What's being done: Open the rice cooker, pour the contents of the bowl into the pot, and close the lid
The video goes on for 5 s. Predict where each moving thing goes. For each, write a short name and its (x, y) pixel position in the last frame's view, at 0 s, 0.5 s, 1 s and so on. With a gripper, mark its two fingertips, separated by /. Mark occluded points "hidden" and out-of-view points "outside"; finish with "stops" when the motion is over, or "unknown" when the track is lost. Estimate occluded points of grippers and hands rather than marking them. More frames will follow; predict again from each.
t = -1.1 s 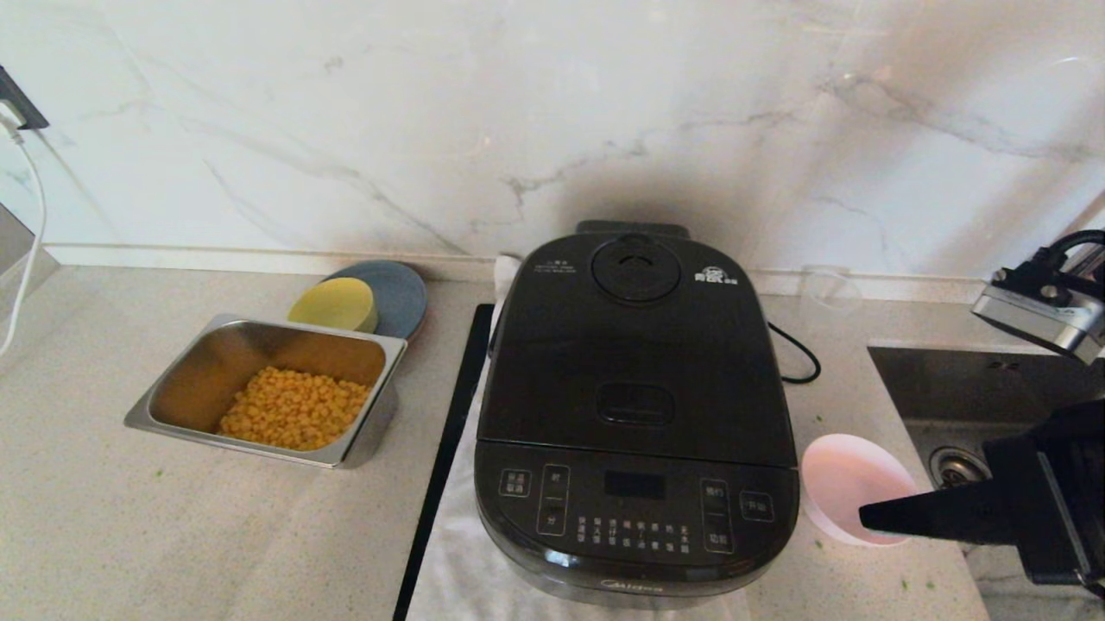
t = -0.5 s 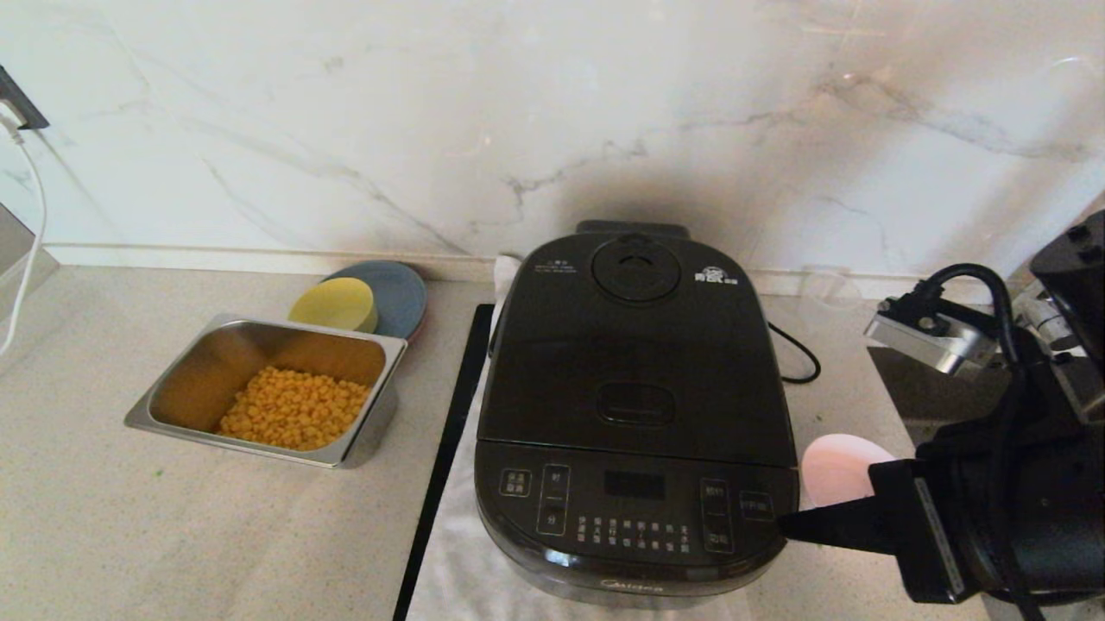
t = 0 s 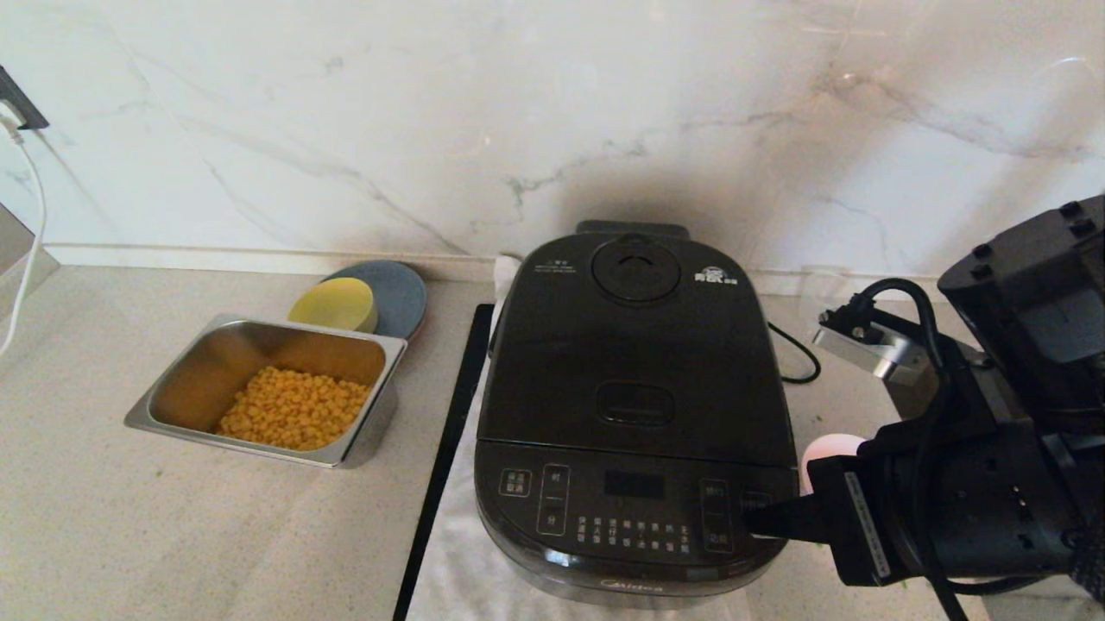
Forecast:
black robot gripper: (744, 514)/(746, 526) (741, 516)/(743, 528) (743, 517)/(744, 529) (744, 512)/(746, 522) (749, 507)/(751, 519) (750, 500)/(751, 512) (753, 493)/(754, 505) (749, 487)/(751, 499) (738, 477)/(739, 489) (731, 472)/(733, 484) (729, 471)/(731, 483)

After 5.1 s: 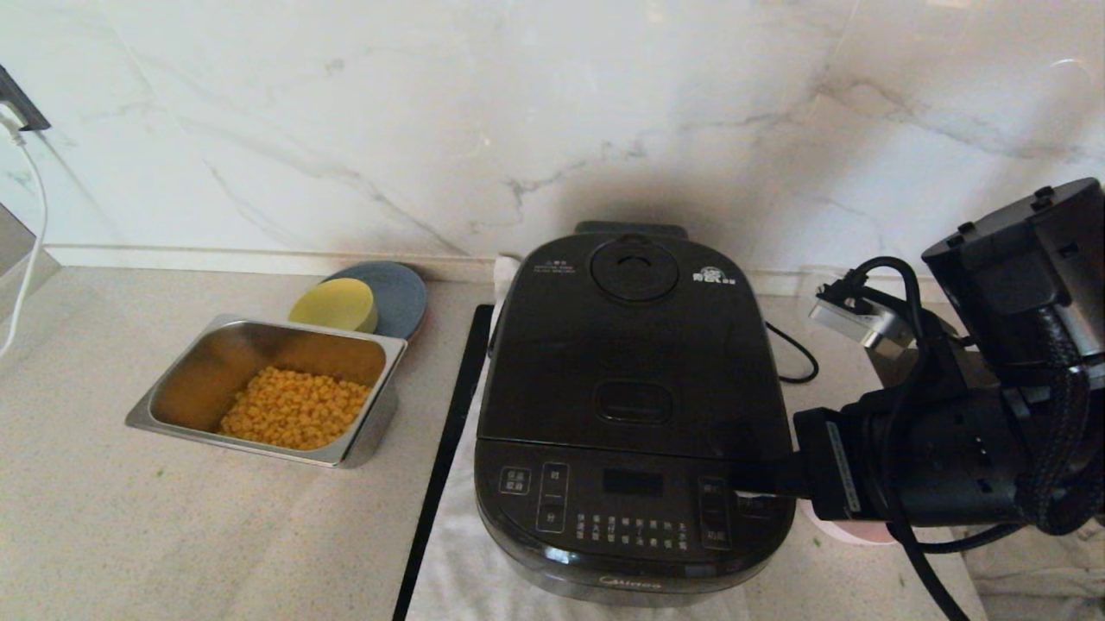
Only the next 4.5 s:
black robot gripper: (729, 471)/(730, 483) (753, 458)/(755, 468) (833, 395)/(835, 406) outside outside outside outside outside outside outside

